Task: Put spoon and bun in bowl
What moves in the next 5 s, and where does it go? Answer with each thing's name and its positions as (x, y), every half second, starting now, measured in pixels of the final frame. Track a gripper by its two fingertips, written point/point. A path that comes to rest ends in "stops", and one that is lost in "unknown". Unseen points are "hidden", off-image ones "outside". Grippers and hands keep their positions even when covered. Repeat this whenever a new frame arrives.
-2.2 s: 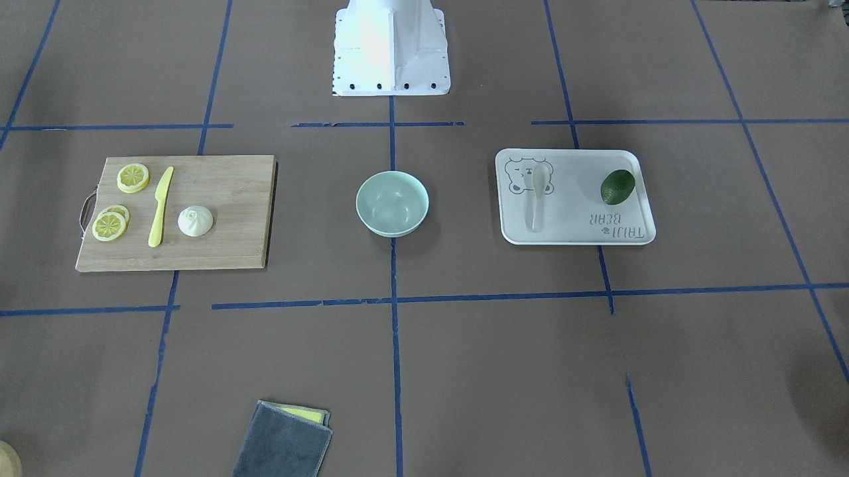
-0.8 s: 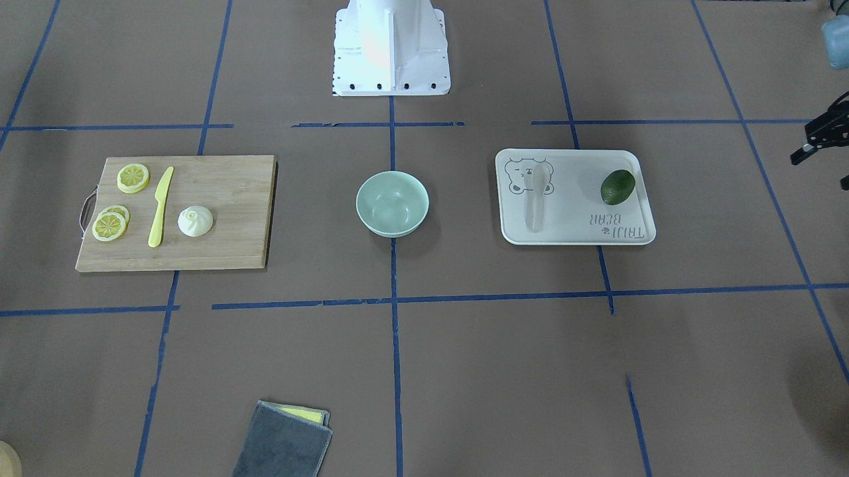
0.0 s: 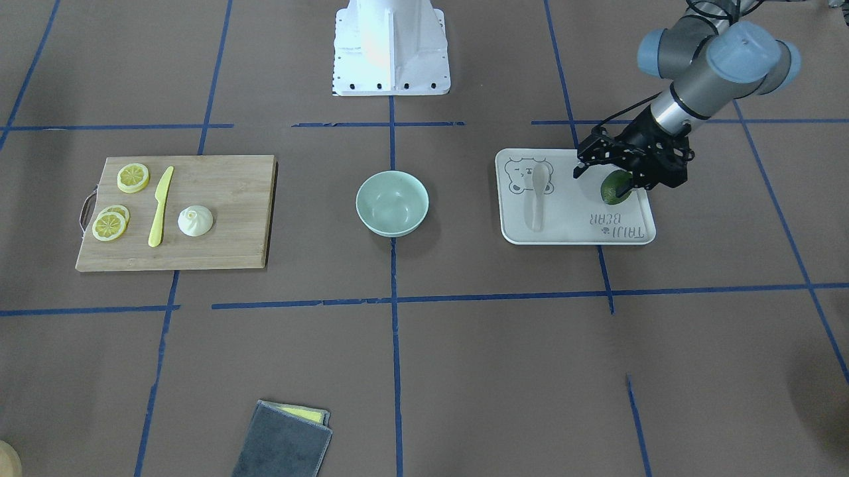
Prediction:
white spoon: (536, 197) (536, 197) (536, 197) (536, 197) (536, 197) (487, 198) (431, 200) (419, 207) (406, 215) (394, 223) (394, 223)
robot's left gripper: (618, 195)/(579, 176) (574, 206)/(532, 195) (565, 214)/(527, 204) (556, 214)/(527, 207) (542, 212)/(534, 210) (504, 205)/(496, 203) (430, 208)/(422, 206) (399, 211)/(390, 210) (401, 215)/(388, 214) (444, 234)/(409, 228) (556, 250)/(520, 238)
robot's right gripper: outside outside outside outside outside outside outside outside outside outside (90, 192)/(44, 199)

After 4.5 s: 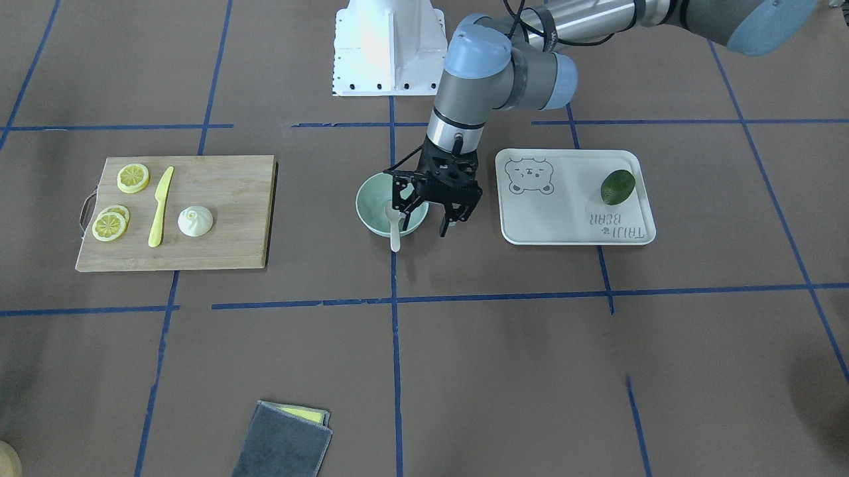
white bun: (195, 221) (195, 221) (195, 221) (195, 221) (195, 221) (197, 222) (200, 222) (252, 218) (314, 212) (376, 206) (388, 201)
robot's left gripper: (441, 233)/(407, 227) (553, 250)/(517, 238) (659, 254)/(619, 240) (683, 252)/(639, 236) (686, 249)/(639, 232) (686, 249)/(638, 231) (686, 247)/(638, 230) (700, 242)/(651, 226) (708, 240)/(655, 221) stops
robot's right gripper: outside (88, 192)/(42, 199) (161, 185)/(115, 191) (206, 203)/(160, 207) (222, 215)/(176, 218) (219, 223)/(179, 224) (211, 226)/(193, 227) (293, 219)/(279, 218) (382, 202)/(366, 199) (402, 199)/(379, 195) (385, 203)/(342, 195)

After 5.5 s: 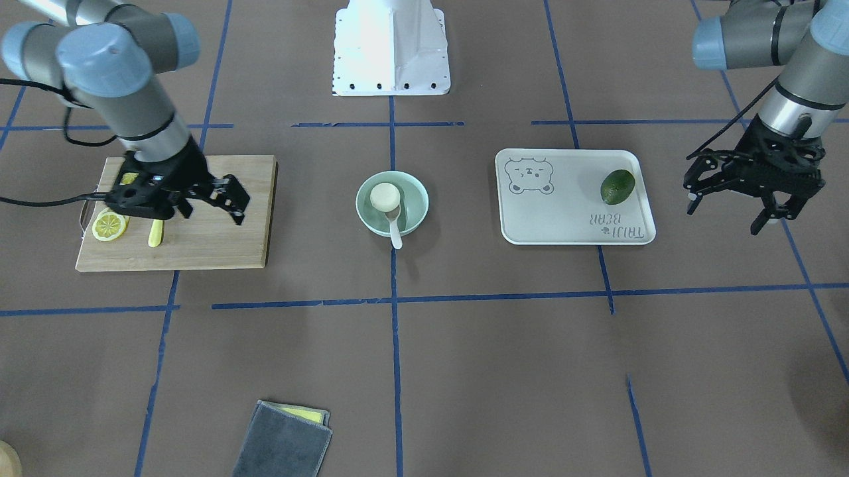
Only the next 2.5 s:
robot's left gripper: (748, 232)/(690, 213) (830, 212)/(773, 189) outside/(830, 174) outside/(824, 161) stops
robot's right gripper: (244, 220)/(197, 214) (46, 216)/outside outside outside outside outside

